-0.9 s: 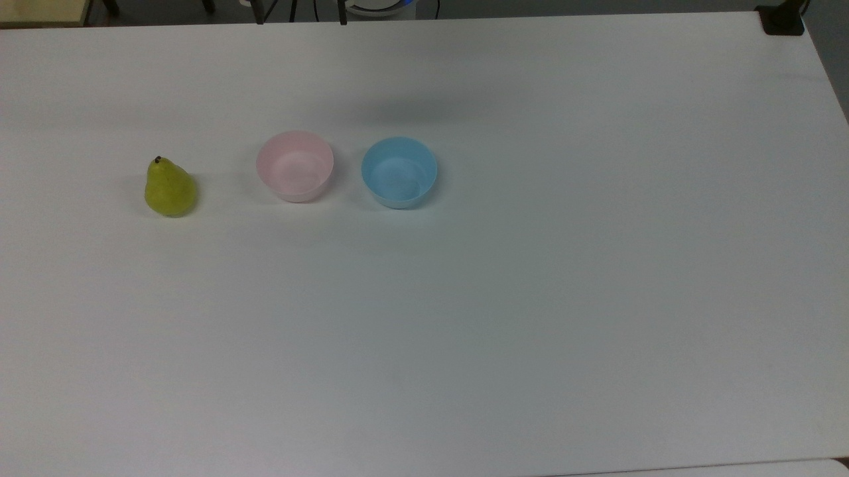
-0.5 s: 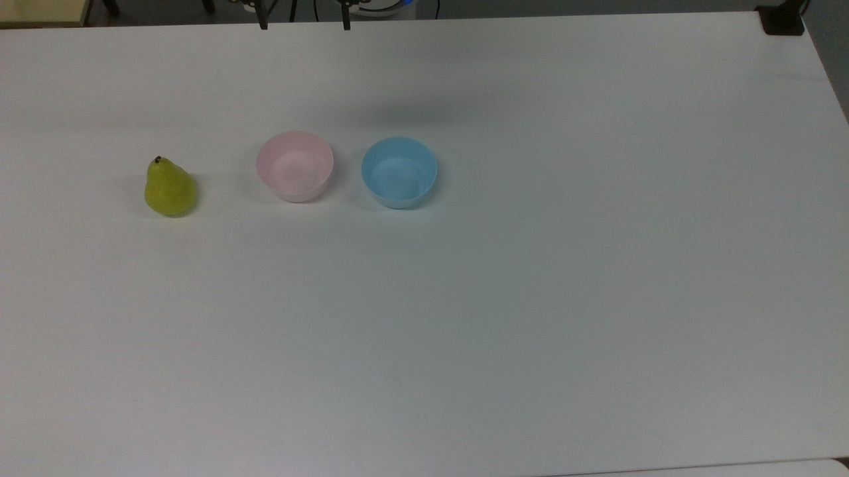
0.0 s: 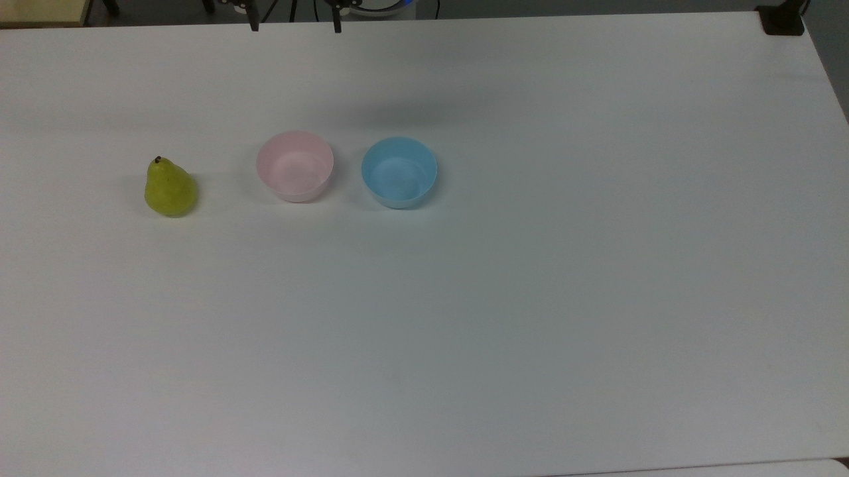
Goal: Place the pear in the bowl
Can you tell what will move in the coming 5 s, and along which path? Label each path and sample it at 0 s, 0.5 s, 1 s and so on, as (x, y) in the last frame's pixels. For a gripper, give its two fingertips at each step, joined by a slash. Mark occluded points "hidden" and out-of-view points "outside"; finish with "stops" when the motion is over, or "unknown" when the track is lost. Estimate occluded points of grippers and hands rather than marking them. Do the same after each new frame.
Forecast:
green pear: (171, 188) (171, 188) (171, 188) (171, 188) (171, 188) (170, 188) (169, 187) (170, 160) (230, 141) (290, 141) (299, 154)
gripper: (256, 22)/(332, 24) (199, 52)/(273, 54) (140, 101)/(210, 102) (135, 158)/(198, 158) (137, 185)/(197, 183) (154, 199)/(198, 197) (153, 199)/(197, 197) (149, 169)/(194, 170) (211, 149)/(256, 153) (278, 149)/(321, 152) (283, 165)/(326, 168)

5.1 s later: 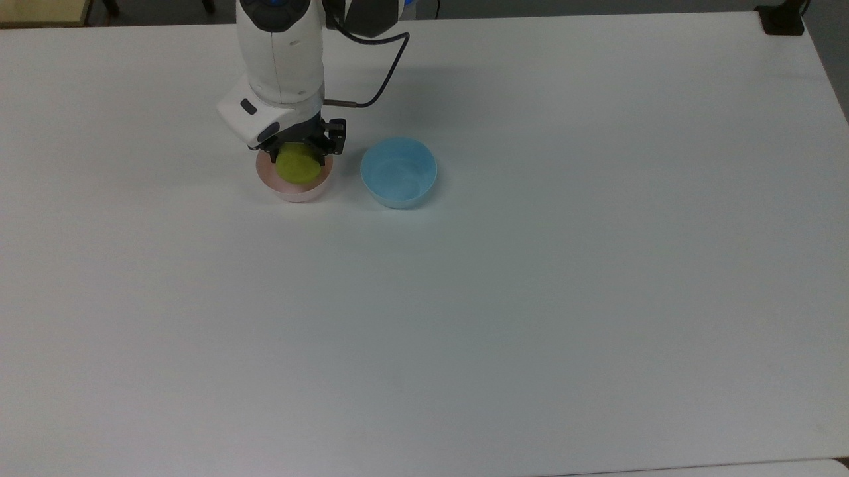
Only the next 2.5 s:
gripper: (283, 167)/(326, 169) (284, 179)/(328, 182) (275, 168)/(333, 172) (258, 123)/(324, 127) (292, 70)/(365, 72) (305, 11)/(382, 14)

